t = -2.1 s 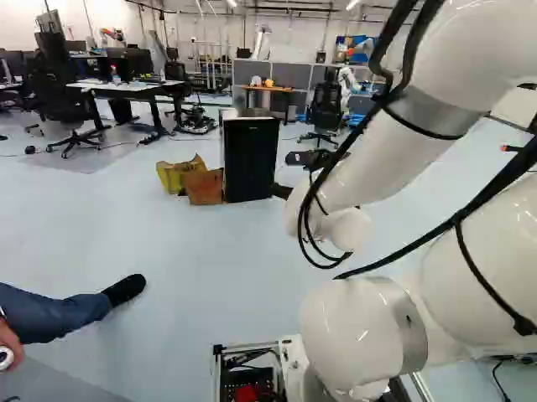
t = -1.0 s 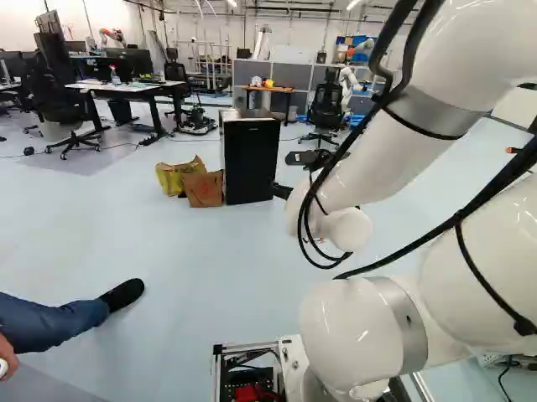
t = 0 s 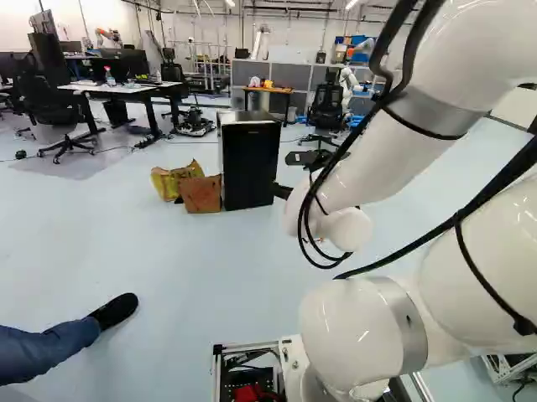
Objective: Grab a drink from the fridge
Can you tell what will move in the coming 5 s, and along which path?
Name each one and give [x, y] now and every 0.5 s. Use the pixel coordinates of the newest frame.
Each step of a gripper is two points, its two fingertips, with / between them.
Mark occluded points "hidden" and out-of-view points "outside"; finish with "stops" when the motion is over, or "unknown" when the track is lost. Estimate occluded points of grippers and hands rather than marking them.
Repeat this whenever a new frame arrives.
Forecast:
black mini fridge door: [251, 166] [253, 169] [263, 173] [271, 175] [278, 178] [281, 182] [284, 187] [286, 192] [289, 197] [292, 203] [295, 209]

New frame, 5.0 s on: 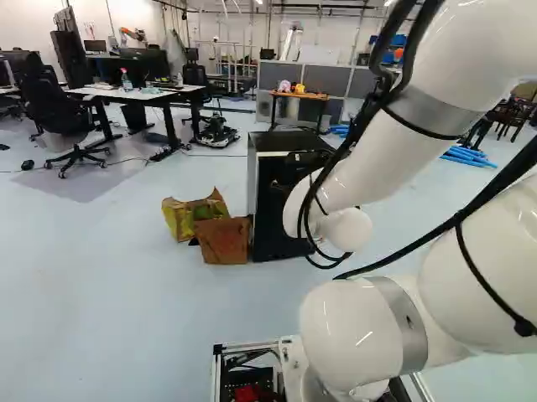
black mini fridge door: [295, 209] [301, 214] [307, 219] [311, 223] stops
robot's right gripper: [275, 182]/[311, 182] [275, 182]/[311, 182] [275, 182]/[311, 182] [275, 182]/[311, 182] [274, 181]/[310, 181] [270, 178]/[305, 179] [268, 174]/[303, 178] [275, 176]/[310, 182] [272, 173]/[306, 180] [266, 172]/[299, 178] [262, 171]/[294, 176]

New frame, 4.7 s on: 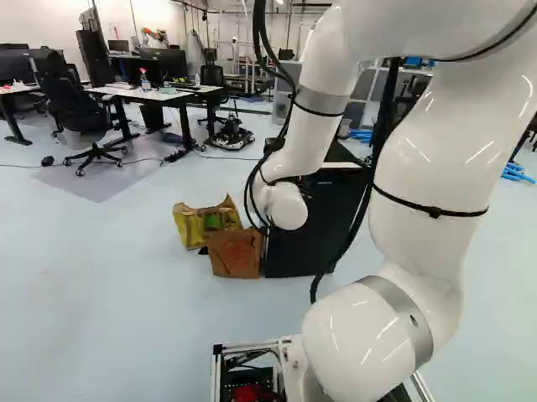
robot's right gripper: [264, 171]/[297, 177] [261, 171]/[294, 177] [262, 172]/[293, 178] [264, 172]/[295, 178] [265, 169]/[295, 177] [267, 167]/[295, 176] [270, 167]/[298, 178] [271, 168]/[298, 179] [272, 169]/[299, 181] [274, 170]/[300, 183] [276, 171]/[302, 185]

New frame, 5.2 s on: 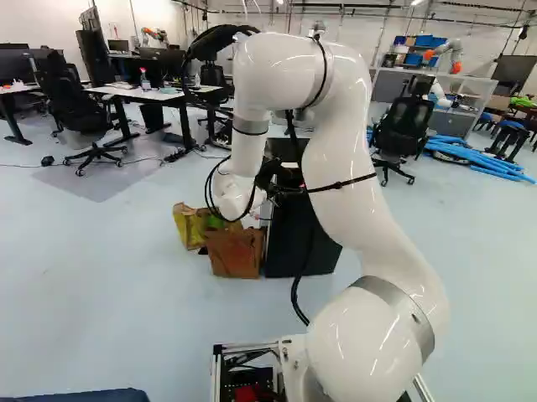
black mini fridge door: [311, 223] [312, 223] [313, 229] [315, 234] [317, 238] [320, 243] [327, 248] [334, 252] [342, 256] [353, 259] [368, 259]
robot's right gripper: [277, 171]/[302, 186] [279, 172]/[304, 187] [284, 174]/[308, 191] [287, 179]/[312, 197] [291, 187]/[318, 206] [299, 191]/[329, 210] [311, 201]/[344, 221] [330, 207]/[362, 231] [352, 214]/[378, 245] [374, 221]/[391, 257] [393, 223]/[399, 259]

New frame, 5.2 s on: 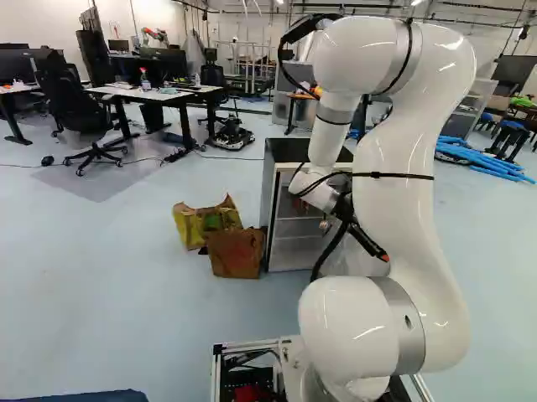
black mini fridge door: [374, 258] [389, 251] [399, 244] [403, 241] stops
robot's right gripper: [399, 225]/[401, 260] [417, 225]/[410, 258] [432, 225]/[419, 256] [441, 222]/[427, 252] [444, 218]/[440, 251] [442, 210]/[454, 245] [428, 201]/[453, 235] [406, 193]/[440, 222] [380, 188]/[419, 211] [349, 192]/[389, 209] [324, 196]/[361, 206]

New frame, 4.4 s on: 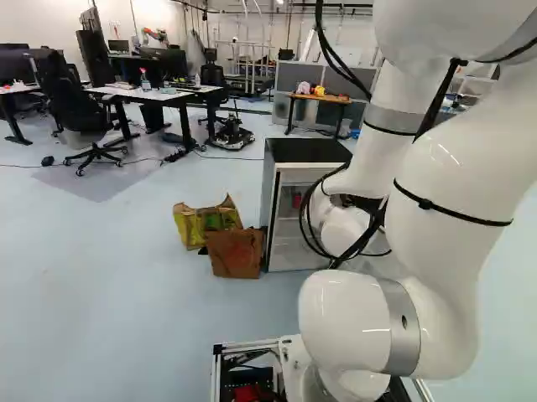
robot's right gripper: [356, 191]/[395, 209] [329, 195]/[367, 207] [306, 199]/[341, 205] [295, 204]/[327, 207] [290, 206]/[320, 208] [292, 206]/[320, 208] [293, 206]/[319, 208] [293, 207]/[318, 209] [295, 204]/[319, 206] [296, 199]/[319, 201] [295, 198]/[318, 200]

